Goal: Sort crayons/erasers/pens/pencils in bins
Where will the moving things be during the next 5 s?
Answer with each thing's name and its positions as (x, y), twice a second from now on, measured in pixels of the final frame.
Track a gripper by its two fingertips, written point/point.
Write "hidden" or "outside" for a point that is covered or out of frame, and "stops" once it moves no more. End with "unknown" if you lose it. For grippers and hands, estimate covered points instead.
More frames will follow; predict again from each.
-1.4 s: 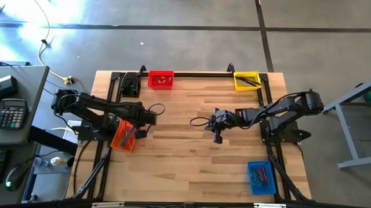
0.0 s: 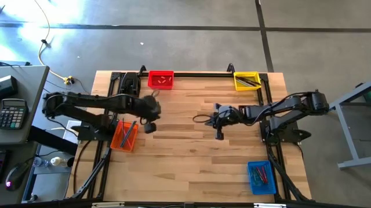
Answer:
robot's left gripper: (158, 119)/(158, 119) (170, 112)/(170, 112) (167, 108)/(167, 108) (159, 108)/(159, 108) (153, 105)/(153, 105) (152, 107)/(152, 107) (147, 106)/(147, 106) (144, 105)/(144, 105) (144, 101)/(144, 101) stops
robot's right gripper: (205, 125)/(205, 125) (200, 111)/(200, 111) (216, 109)/(216, 109) (226, 108)/(226, 108) (233, 106)/(233, 106) (235, 105)/(235, 105) (236, 104)/(236, 104) stops

